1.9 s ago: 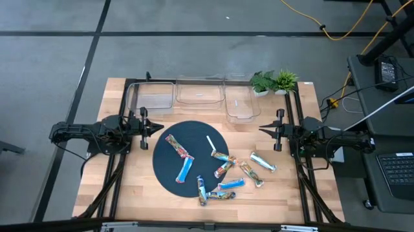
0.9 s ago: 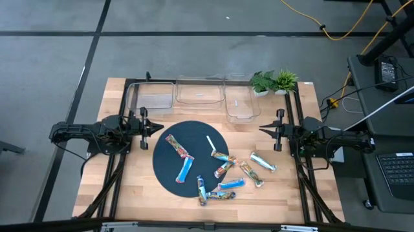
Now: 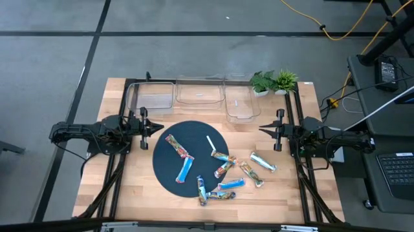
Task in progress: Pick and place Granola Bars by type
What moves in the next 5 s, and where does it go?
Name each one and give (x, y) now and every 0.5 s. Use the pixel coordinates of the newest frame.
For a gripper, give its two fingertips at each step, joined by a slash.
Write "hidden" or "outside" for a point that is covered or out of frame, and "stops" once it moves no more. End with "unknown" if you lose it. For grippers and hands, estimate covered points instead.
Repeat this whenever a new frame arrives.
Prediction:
robot's left gripper: (164, 126)/(164, 127) (164, 126)/(164, 127) (164, 126)/(164, 127) (164, 126)/(164, 127) (164, 126)/(164, 127) (164, 126)/(164, 127) (164, 126)/(164, 127) (164, 126)/(164, 127) (158, 116)/(158, 116) (156, 109)/(156, 110) (154, 104)/(154, 104)
robot's right gripper: (259, 129)/(259, 127) (259, 129)/(259, 127) (259, 129)/(259, 127) (259, 129)/(259, 127) (259, 129)/(259, 127) (259, 129)/(259, 127) (260, 128)/(260, 126) (266, 122)/(266, 120) (266, 122)/(266, 120) (266, 122)/(266, 120) (267, 118)/(267, 116)

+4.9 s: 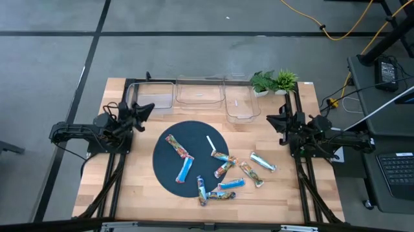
red granola bar: (177, 146) (177, 146) (177, 146) (177, 146) (177, 146) (177, 146) (178, 146) (179, 145) (180, 138) (180, 115) (177, 96)
robot's left gripper: (154, 104)/(154, 104) (154, 104)/(154, 104) (150, 101)/(151, 101) (163, 105)/(164, 105) (169, 126)/(170, 128) (166, 131)/(164, 139) (174, 136)/(171, 144) (176, 140)/(173, 147) (176, 134)/(176, 135) (180, 98)/(180, 99) (173, 94)/(173, 94)
robot's right gripper: (267, 118)/(267, 116) (269, 117)/(269, 115) (268, 115)/(269, 112) (258, 101)/(262, 93) (233, 102)/(238, 91) (226, 101)/(232, 92) (227, 103)/(233, 94) (229, 106)/(234, 96) stops

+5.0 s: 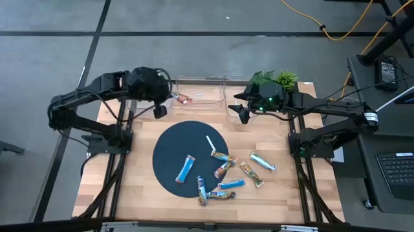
red granola bar: (177, 96) (153, 74) (153, 83) (154, 91) (155, 99) (156, 103) stops
robot's left gripper: (173, 94)/(173, 94) (147, 75)/(147, 75) (146, 89)/(146, 89) (149, 95)/(149, 95) (151, 100)/(151, 100) (150, 98)/(152, 100) (156, 81)/(159, 84) (169, 94)/(170, 99) (173, 120)/(172, 125) (181, 140)/(181, 145) (183, 155)/(185, 160)
robot's right gripper: (229, 106)/(234, 97) (229, 106)/(233, 94) (228, 103)/(232, 91) (230, 98)/(234, 87) stops

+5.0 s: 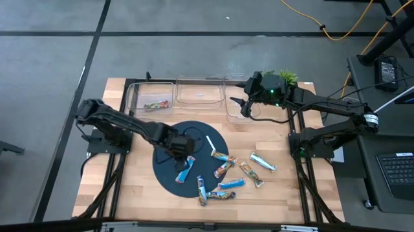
blue granola bar: (185, 169) (185, 169) (185, 169) (185, 169) (187, 171) (189, 148) (186, 124) (164, 95) (149, 81) (148, 78) (150, 83)
robot's left gripper: (183, 155)/(185, 160) (186, 157)/(191, 165) (188, 159)/(192, 167) (189, 159)/(191, 163) (189, 162)/(189, 162) (188, 138)/(188, 138) (183, 114)/(183, 114) (163, 89)/(163, 89) (146, 75)/(146, 75) (146, 70)/(146, 70) (152, 76)/(152, 76)
robot's right gripper: (231, 98)/(235, 86) (232, 100)/(236, 88) (233, 102)/(237, 90) (233, 102)/(237, 90) (233, 102)/(237, 90) (233, 101)/(238, 90) (230, 102)/(235, 91) (229, 107)/(232, 96) stops

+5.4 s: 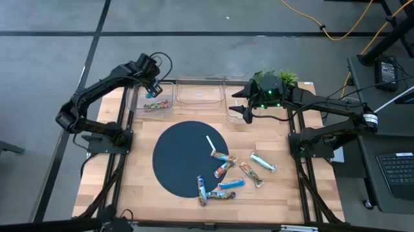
blue granola bar: (153, 89) (152, 92) (151, 96) (151, 99) stops
robot's left gripper: (152, 81)/(152, 81) (153, 86)/(153, 86) (151, 92)/(151, 92) (150, 91)/(151, 93) (157, 73)/(159, 77) (163, 86)/(164, 89) (158, 92)/(159, 95) (158, 93)/(159, 96) (159, 97)/(160, 101) stops
robot's right gripper: (229, 108)/(232, 97) (229, 108)/(232, 96) (229, 108)/(232, 96) (229, 108)/(232, 96) (229, 109)/(232, 98) (230, 125)/(228, 112) (232, 138)/(230, 125) (230, 163)/(232, 150) (228, 165)/(234, 153) (228, 163)/(234, 154) (231, 161)/(233, 158)

